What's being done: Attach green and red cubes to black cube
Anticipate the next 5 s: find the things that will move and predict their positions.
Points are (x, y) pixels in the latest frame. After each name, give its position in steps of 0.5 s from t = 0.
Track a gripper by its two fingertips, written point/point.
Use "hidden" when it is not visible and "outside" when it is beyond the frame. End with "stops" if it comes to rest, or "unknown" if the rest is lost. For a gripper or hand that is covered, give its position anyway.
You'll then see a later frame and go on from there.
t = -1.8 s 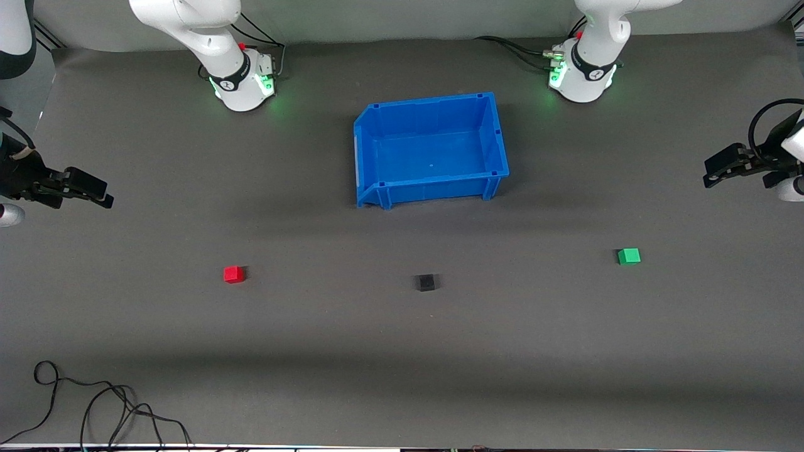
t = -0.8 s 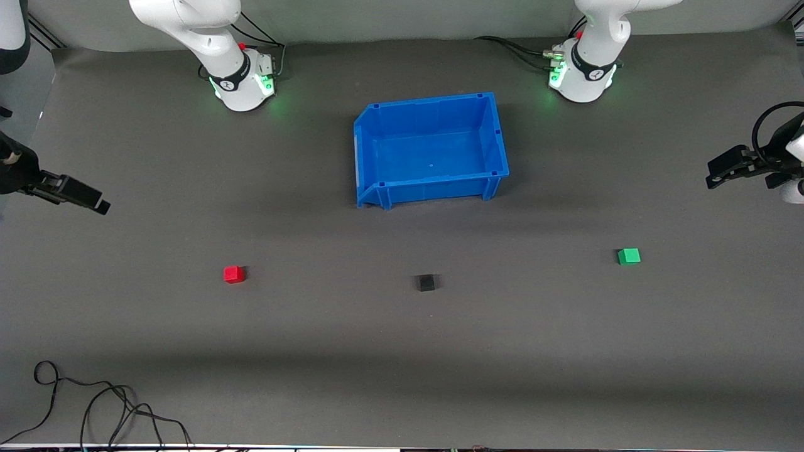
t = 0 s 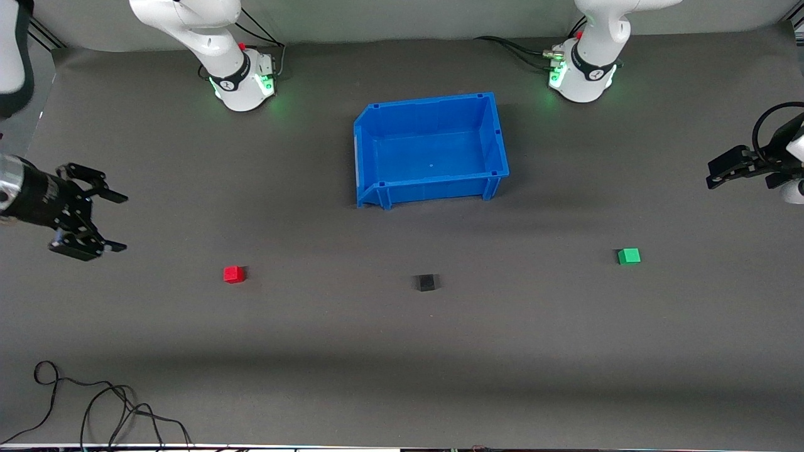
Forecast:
red cube: (234, 274) (234, 274) (234, 274) (234, 274) (234, 275) (234, 277) (234, 279) (243, 285) (253, 292) (258, 290) (262, 289)
green cube: (629, 256) (629, 256) (629, 256) (629, 256) (628, 256) (626, 255) (624, 255) (619, 252) (615, 250) stops
robot's left gripper: (711, 184)/(766, 184) (707, 201)/(757, 197) (695, 244)/(732, 231) (666, 268)/(683, 238) (649, 275)/(649, 245) (640, 271)/(640, 252) (636, 262)/(636, 262) (632, 269)/(631, 255) (624, 268)/(625, 243) (618, 265)/(619, 241) (608, 259)/(610, 240)
robot's right gripper: (124, 202)/(123, 247) (160, 237)/(159, 279) (200, 253)/(199, 289) (226, 262)/(226, 295) (232, 264)/(233, 294) (235, 270)/(236, 288) (236, 273)/(236, 286) (240, 283)/(240, 297) (256, 286)/(257, 300) (259, 284)/(260, 297) (265, 282)/(266, 296)

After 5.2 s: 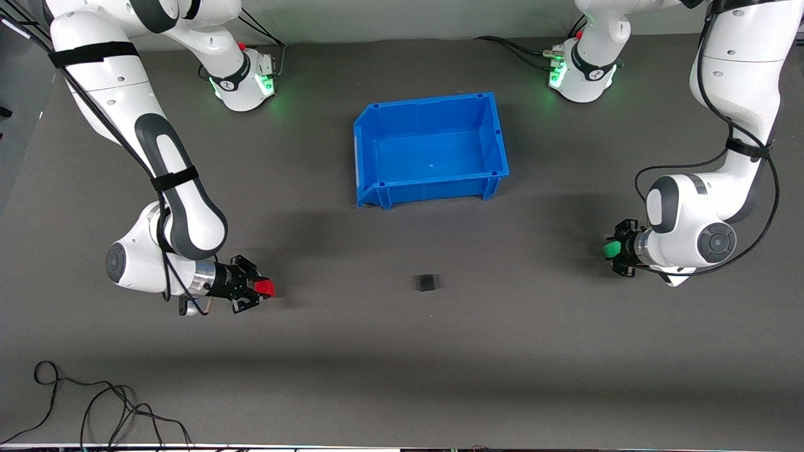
red cube: (264, 289) (274, 288) (278, 286) (278, 286) (278, 286) (279, 287) (307, 286) (346, 285) (385, 283) (404, 283) (412, 284)
green cube: (613, 250) hidden (641, 247) (642, 248) (643, 246) (643, 258) (601, 265) (540, 269) (478, 274) (452, 281) (446, 282)
robot's left gripper: (609, 259)/(610, 241) (614, 257)/(615, 254) (633, 253)/(635, 238) (636, 258)/(639, 234) (645, 256)/(649, 235) (649, 262)/(650, 249) (595, 277)/(595, 263) (514, 276)/(512, 262) (467, 278)/(465, 265) (454, 286)/(452, 273) (449, 288)/(447, 274)
robot's right gripper: (266, 282)/(267, 295) (276, 281)/(277, 294) (280, 280)/(281, 294) (280, 279)/(282, 293) (280, 279)/(282, 293) (280, 280)/(281, 293) (324, 280)/(325, 295) (377, 276)/(378, 291) (397, 275)/(399, 289) (406, 277)/(408, 290) (413, 280)/(415, 293)

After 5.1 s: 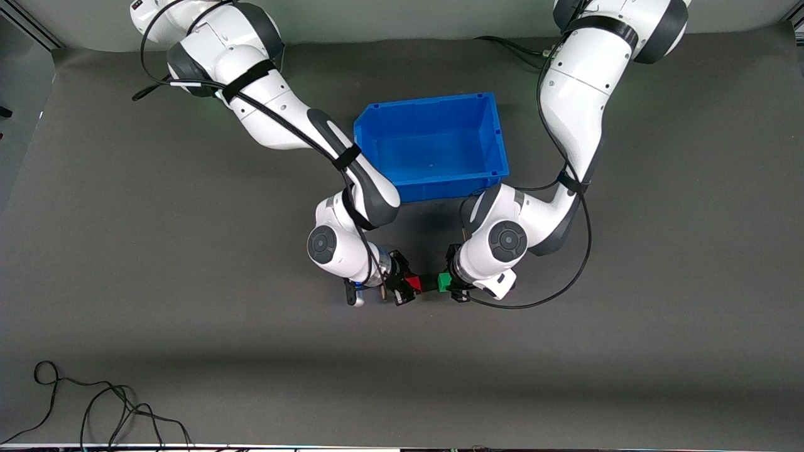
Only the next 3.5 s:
robot's left gripper: (448, 288)/(446, 274) (451, 298)/(446, 266) (514, 307)/(515, 269) (604, 285)/(627, 254) (675, 246)/(715, 234) (715, 223)/(768, 219) (714, 214)/(766, 210) (712, 215)/(764, 211)
robot's right gripper: (414, 279)/(416, 292) (415, 281)/(417, 295) (408, 283)/(410, 311) (340, 284)/(352, 318) (214, 263)/(240, 291) (115, 223)/(154, 242) (50, 207)/(98, 213) (52, 208)/(101, 210)

